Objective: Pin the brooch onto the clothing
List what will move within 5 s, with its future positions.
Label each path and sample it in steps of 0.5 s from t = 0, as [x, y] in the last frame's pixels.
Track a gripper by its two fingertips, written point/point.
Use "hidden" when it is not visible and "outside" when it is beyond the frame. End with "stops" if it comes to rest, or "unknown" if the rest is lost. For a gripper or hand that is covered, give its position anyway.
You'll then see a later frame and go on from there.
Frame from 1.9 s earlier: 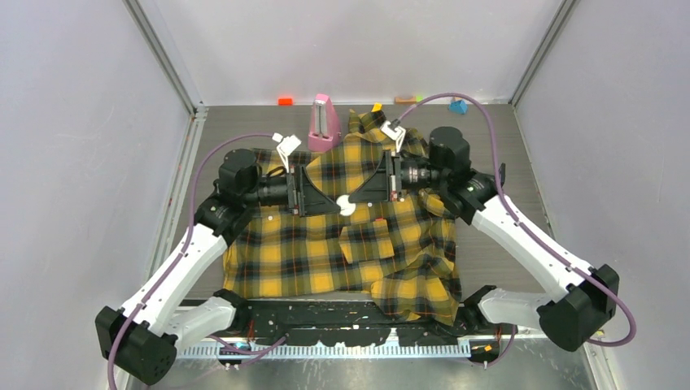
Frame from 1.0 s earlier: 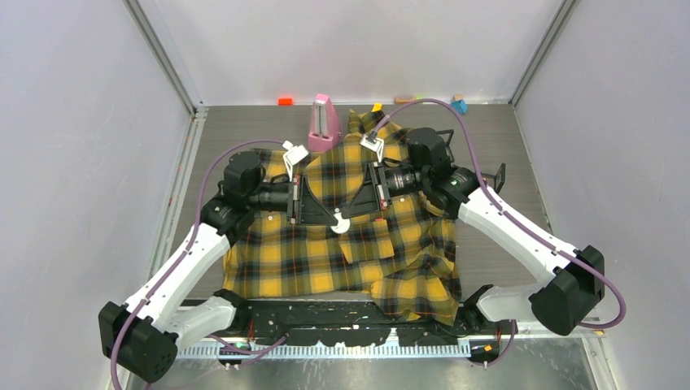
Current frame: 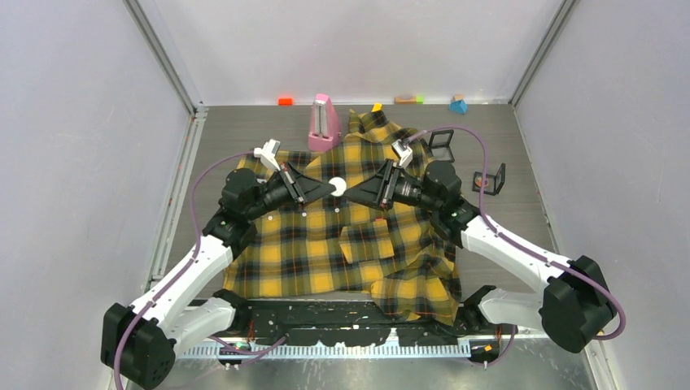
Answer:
white round brooch: [337, 186] [335, 185] [334, 184] [337, 193] [340, 203] [342, 210] [342, 205] [342, 197] stops
robot's left gripper: [333, 186]/[333, 186] [332, 186]/[332, 185] [331, 185]/[331, 185] [331, 185]/[331, 185] [326, 202]/[336, 198] [334, 215]/[336, 216] [335, 218]/[335, 218] [339, 198]/[339, 198] stops
robot's right gripper: [346, 192]/[348, 196] [343, 186]/[344, 189] [340, 188]/[342, 191] [336, 190]/[336, 191] [339, 201]/[340, 202] [345, 225]/[346, 225] [341, 225]/[342, 225] [347, 204]/[357, 202] [365, 204]/[373, 200] [349, 207]/[352, 204] [346, 203]/[348, 201]

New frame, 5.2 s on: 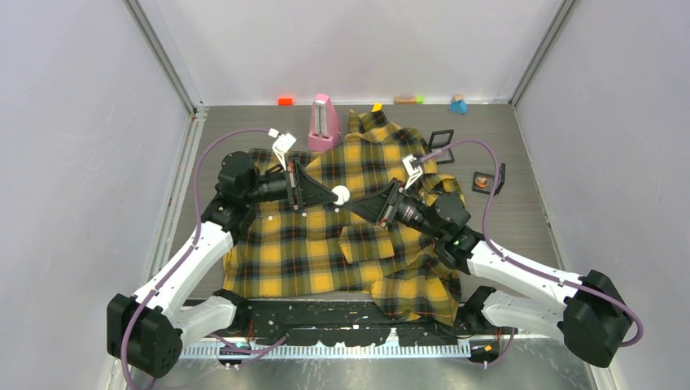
robot's right gripper: [345, 203]/[347, 201] [344, 203]/[345, 202] [347, 201]/[349, 200] [347, 200]/[351, 199] [344, 203]/[346, 201] [344, 202]/[346, 201] [343, 199]/[343, 199] [342, 200]/[343, 199] [339, 206]/[343, 206] [346, 207]/[356, 202] [381, 196]/[402, 199]

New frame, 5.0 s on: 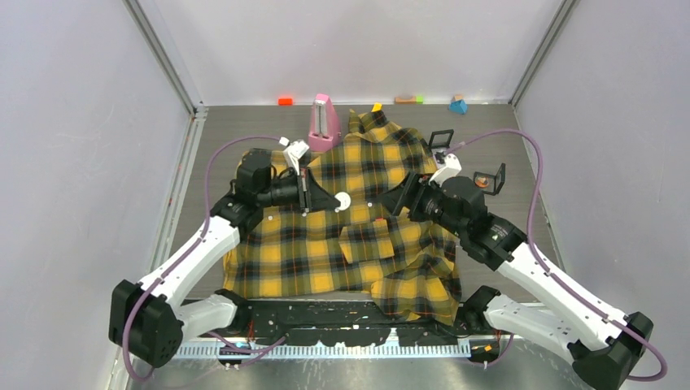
white round brooch: [342, 200] [352, 202] [363, 204] [363, 207] [365, 210] [370, 211] [364, 200] [364, 201] [366, 199] [375, 197] [381, 196]
robot's left gripper: [339, 202]/[339, 202] [358, 187]/[359, 187] [365, 200]/[366, 200] [360, 207]/[360, 207] [360, 209]/[361, 209] [367, 211]/[368, 211] [362, 202]/[363, 202] [361, 203]/[362, 203] [364, 200]/[365, 200] [374, 192]/[374, 192] [379, 196]/[380, 196]
robot's right gripper: [380, 196]/[401, 199] [409, 191]/[431, 200] [401, 213]/[419, 216] [400, 224]/[416, 226] [404, 228]/[406, 228] [405, 220]/[410, 221] [394, 194]/[408, 196] [389, 190]/[396, 191] [391, 196]/[391, 196] stops

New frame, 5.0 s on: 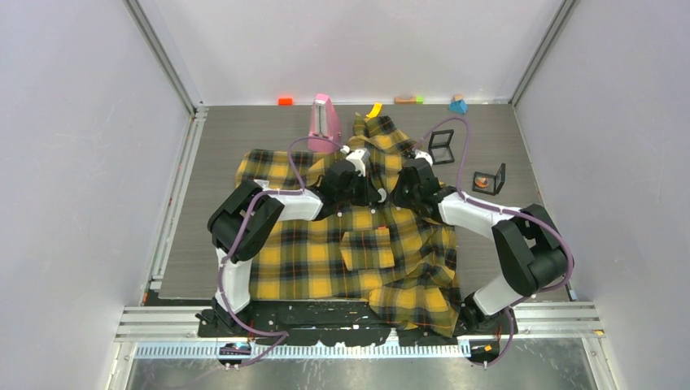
white round brooch: [381, 196] [380, 197] [379, 198] [379, 195] [380, 189] [380, 195] [374, 202] [374, 203] [373, 202] [370, 204] [367, 212]
yellow plaid shirt: [350, 233] [350, 234] [350, 234] [350, 235] [350, 236] [350, 237] [349, 239] [349, 240] [349, 241] [348, 247] [346, 254]
robot's left gripper: [379, 196]/[380, 196] [379, 198]/[380, 198] [380, 199]/[380, 199] [380, 199]/[380, 199] [381, 193]/[382, 192] [380, 197]/[380, 197] [374, 203]/[374, 203] [374, 204]/[374, 204] [373, 203]/[374, 203] [370, 201]/[371, 201] [365, 213]/[365, 213]
robot's right gripper: [391, 198]/[391, 198] [388, 199]/[389, 199] [386, 205]/[386, 205] [381, 207]/[382, 207] [377, 204]/[389, 205] [393, 201]/[411, 202] [386, 211]/[401, 209] [383, 216]/[384, 215] [381, 219]/[382, 218] [387, 213]/[398, 207] [377, 221]/[386, 213]

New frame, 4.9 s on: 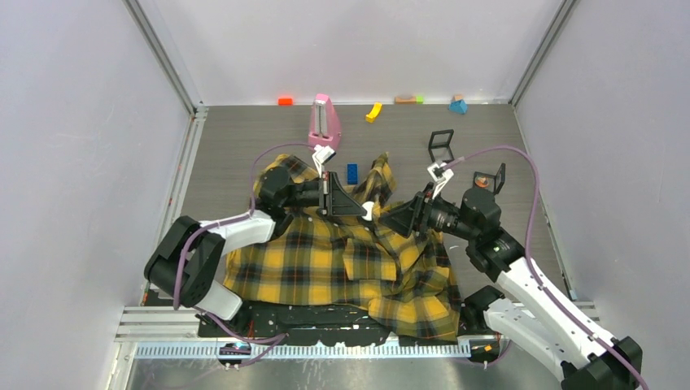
white round brooch: [368, 210] [364, 218] [363, 219] [364, 219] [364, 222] [364, 222] [365, 222] [364, 228] [365, 233] stops
robot's left gripper: [367, 211]/[367, 211] [363, 219]/[363, 219] [362, 220]/[362, 220] [363, 221]/[363, 221] [362, 224]/[362, 224] [362, 227]/[362, 227] [366, 221]/[366, 221] [363, 230]/[363, 230] [346, 216]/[359, 221] [300, 163]/[325, 169] [285, 174]/[313, 182]
robot's right gripper: [379, 219]/[390, 211] [373, 222]/[379, 215] [371, 223]/[374, 219] [366, 225]/[369, 221] [365, 226]/[366, 224] [364, 227]/[365, 226] [370, 218]/[371, 218] [379, 207]/[388, 207] [393, 200]/[410, 203] [438, 177]/[466, 185] [456, 179]/[480, 185]

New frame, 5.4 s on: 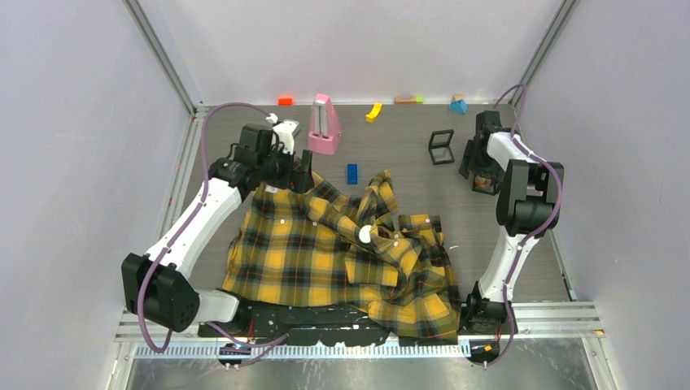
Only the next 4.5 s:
orange brooch: [482, 182] [480, 181] [478, 175] [460, 170] [419, 168] [377, 165] hidden hidden [367, 184] [357, 196]
robot's left gripper: [286, 176]/[313, 183] [286, 176]/[313, 184] [286, 176]/[313, 184] [299, 174]/[324, 182] [343, 179]/[365, 190] [355, 176]/[370, 182] [359, 173]/[371, 177] [369, 170]/[372, 171] [368, 181]/[369, 181] [352, 199]/[352, 199]
robot's right gripper: [468, 178]/[491, 184] [470, 178]/[489, 183] [470, 179]/[484, 182] [457, 159]/[472, 165] [388, 160]/[400, 168] [366, 156]/[376, 166] [363, 159]/[373, 169] [364, 161]/[373, 171] [378, 157]/[393, 167] [370, 195]/[379, 193]

